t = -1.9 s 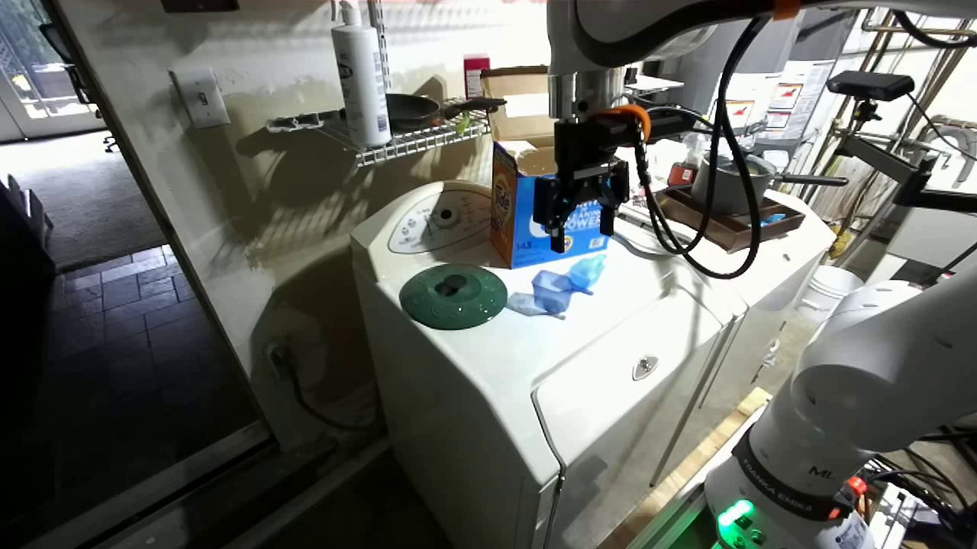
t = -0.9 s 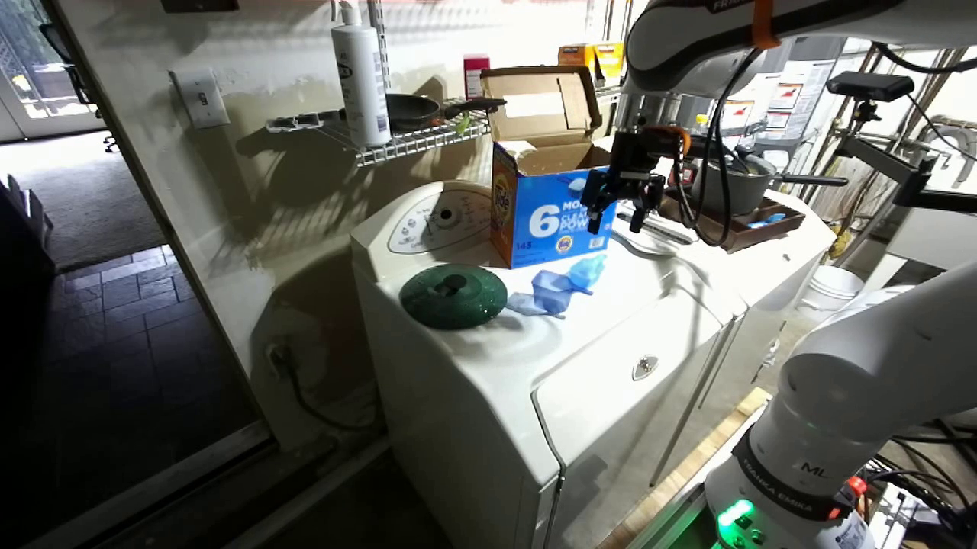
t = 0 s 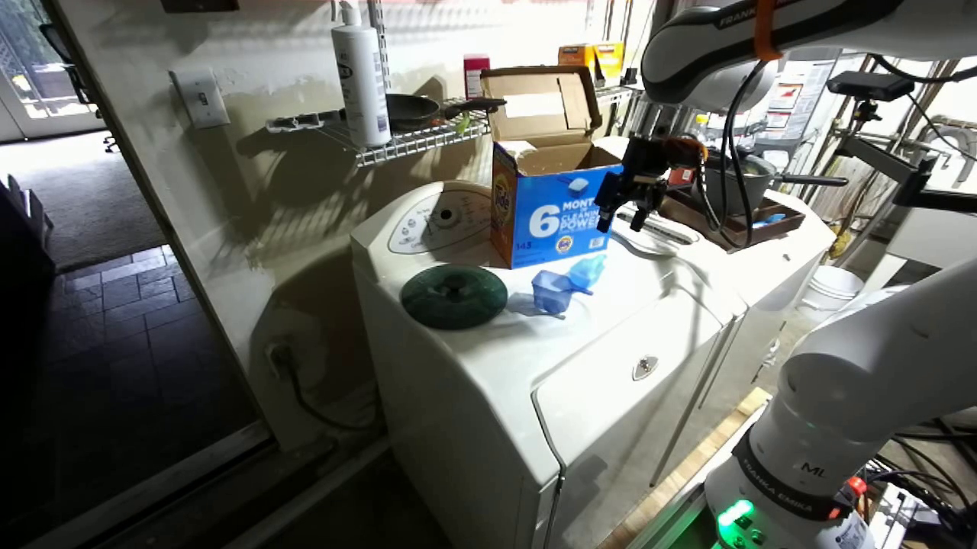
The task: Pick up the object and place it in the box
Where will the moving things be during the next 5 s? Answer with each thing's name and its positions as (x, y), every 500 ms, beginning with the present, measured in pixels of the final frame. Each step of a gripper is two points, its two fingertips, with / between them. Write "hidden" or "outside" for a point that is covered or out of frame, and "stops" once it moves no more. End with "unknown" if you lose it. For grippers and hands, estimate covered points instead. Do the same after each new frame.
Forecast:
gripper: (634, 230)/(603, 231) (634, 230)/(603, 231) (638, 228)/(608, 228) (674, 208)/(650, 207) (676, 207)/(653, 207) (678, 210)/(655, 210) (677, 220)/(660, 220) (658, 223)/(649, 219) (643, 235)/(635, 224) (631, 249)/(624, 234) (621, 257)/(614, 240)

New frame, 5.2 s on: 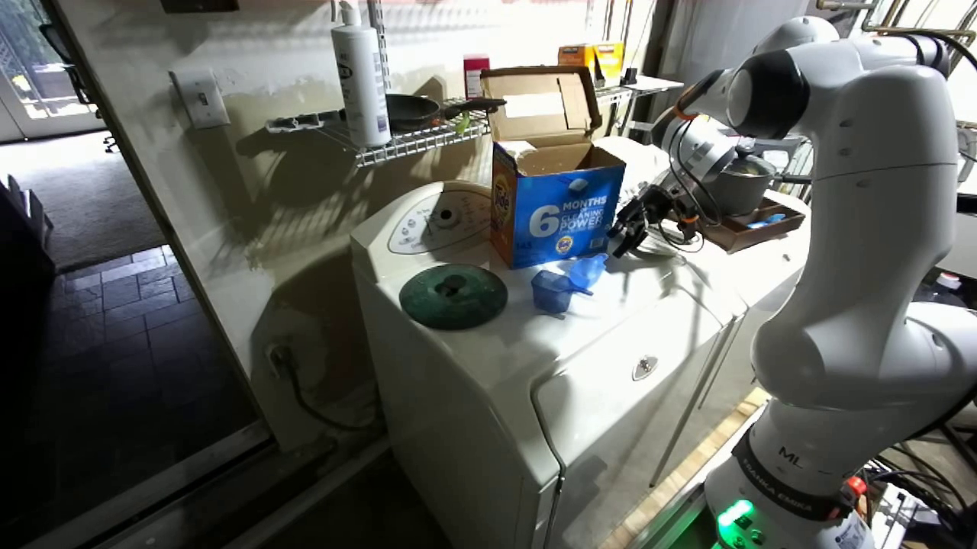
translucent blue plastic scoop: (586, 273) (586, 273) (586, 273) (585, 273) (585, 273) (587, 260) (595, 242) (617, 218) (633, 185) (630, 135) (620, 117)
gripper: (617, 258)/(610, 240) (606, 260)/(600, 241) (602, 262)/(596, 246) (597, 260)/(595, 254) (596, 258)/(596, 257) (597, 248)/(597, 247) (606, 225)/(606, 224) (627, 198)/(626, 197) (640, 156)/(639, 156) (640, 101)/(639, 101) (630, 84)/(628, 85)

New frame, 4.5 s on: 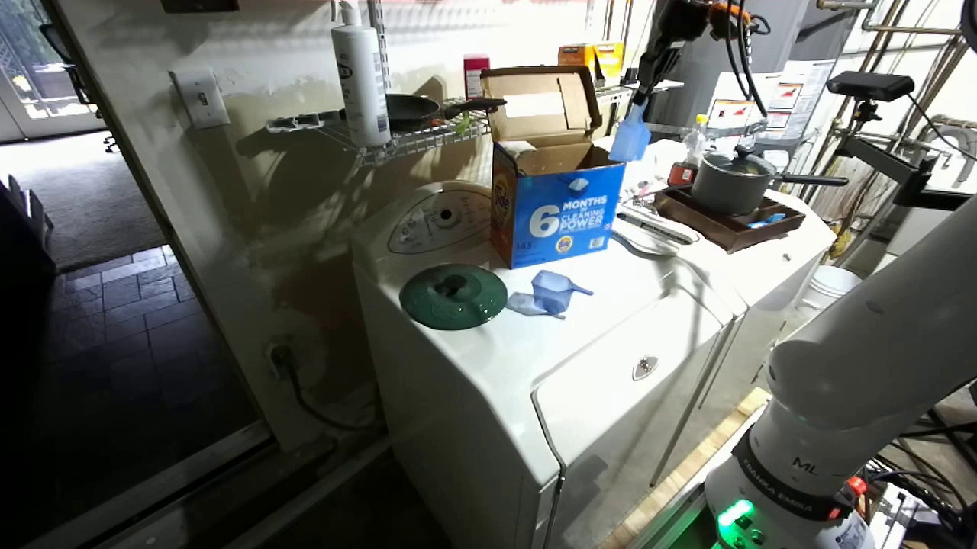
translucent blue plastic scoop: (630, 136) (620, 119) (616, 117) (606, 132) (595, 149) (588, 161) (585, 166) (582, 173) (578, 181) hidden hidden
gripper: (640, 104)/(639, 105) (631, 84)/(630, 85) (625, 84)/(623, 85) (619, 100)/(617, 101) (601, 118)/(600, 119) (592, 136)/(590, 136) (589, 140)/(588, 141) (588, 144)/(587, 145) (583, 153)/(582, 153) (581, 164)/(580, 165) (581, 172)/(579, 172)

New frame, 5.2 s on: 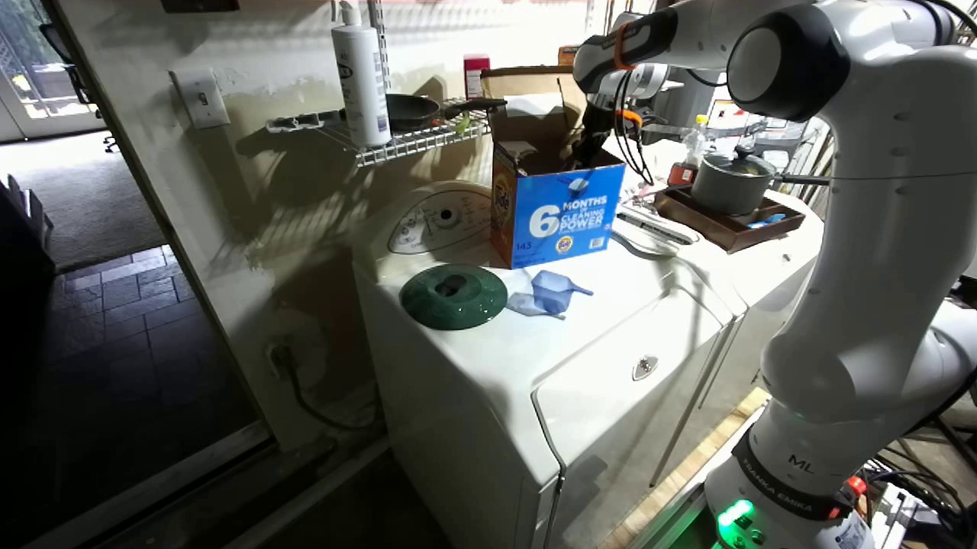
gripper: (580, 172)/(579, 173) (578, 173)/(577, 173) (575, 173)/(574, 174) (575, 175)/(574, 175) (574, 176)/(572, 177) (573, 176)/(572, 176) (570, 177)/(569, 177) (564, 179)/(563, 179) stops

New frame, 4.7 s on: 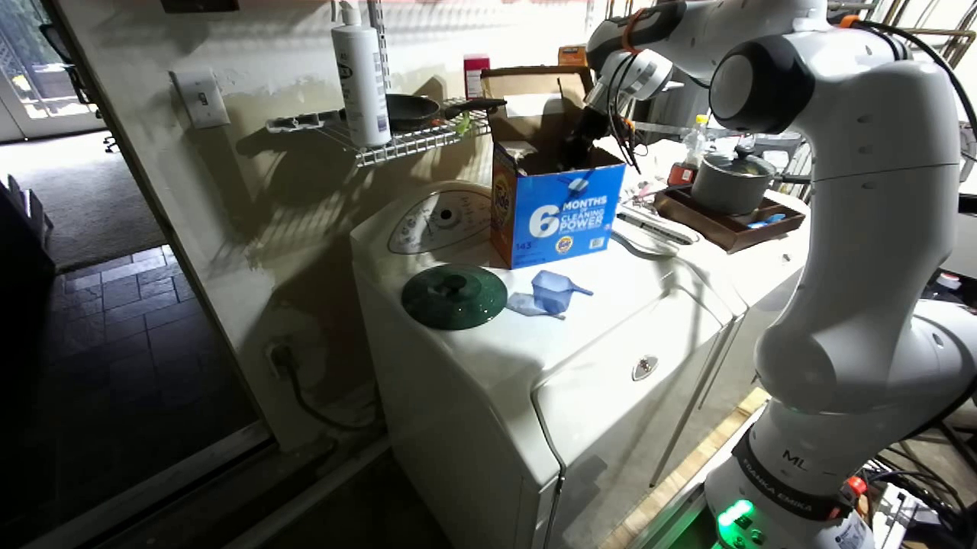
translucent blue plastic scoop: hidden hidden hidden (562, 159) (572, 146) (581, 140) (590, 134) (596, 135) (598, 152) (604, 165) (606, 177)
gripper: (558, 181)/(557, 180) (557, 176)/(556, 175) (563, 156)/(562, 156) (573, 137)/(572, 136) (586, 123)/(585, 122) (597, 111)/(597, 110) (610, 105)/(609, 104) (612, 116)/(611, 114) (613, 134)/(613, 133) (618, 148)/(618, 146) (619, 163)/(619, 161)

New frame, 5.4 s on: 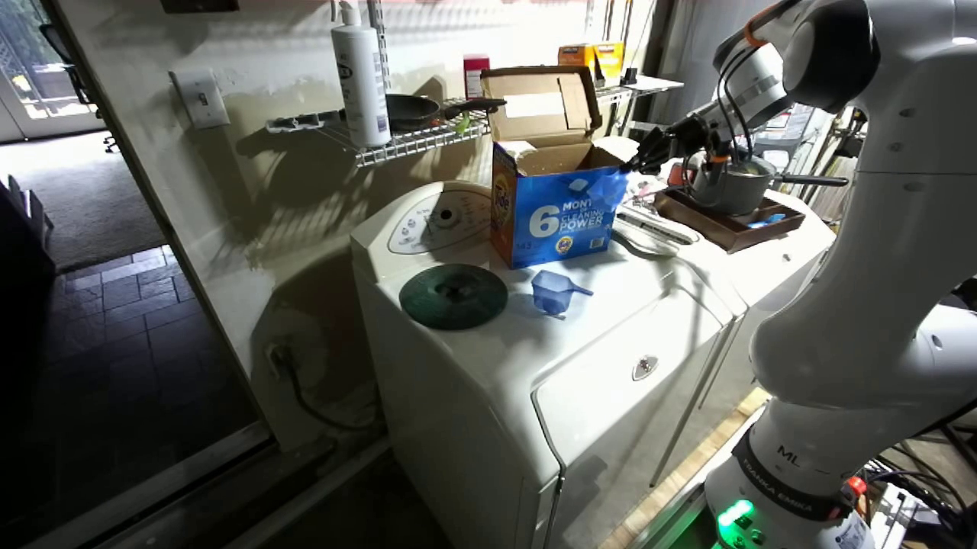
translucent blue plastic scoop: (606, 189) (605, 211) (606, 227) (608, 244) (609, 256) (608, 264) (608, 270) stops
gripper: (622, 176)/(622, 174) (620, 195)/(620, 194) (618, 210)/(618, 208) (620, 228)/(620, 226) (621, 238)/(621, 237) (619, 248)/(618, 247) (618, 252)/(615, 249) (624, 254)/(616, 242) (632, 245)/(618, 231) (637, 237)/(617, 229) (637, 230)/(612, 229)

